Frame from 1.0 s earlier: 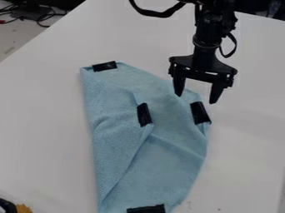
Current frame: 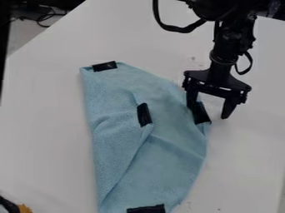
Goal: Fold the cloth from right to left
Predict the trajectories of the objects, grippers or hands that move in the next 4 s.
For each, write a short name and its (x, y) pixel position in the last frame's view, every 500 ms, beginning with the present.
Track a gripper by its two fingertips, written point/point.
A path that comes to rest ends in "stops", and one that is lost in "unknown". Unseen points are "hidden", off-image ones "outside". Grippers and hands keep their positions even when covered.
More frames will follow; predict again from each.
light blue cloth with black tape: (142, 138) (143, 138) (149, 137) (149, 138) (149, 140) (149, 142) stops
black robot gripper: (191, 110)/(223, 119) (194, 113)/(214, 117) (203, 115)/(208, 113) (186, 115)/(191, 113) (170, 114)/(174, 113) (153, 114)/(157, 113) (142, 123)/(146, 122) (121, 123)/(148, 122) (107, 104)/(142, 109)

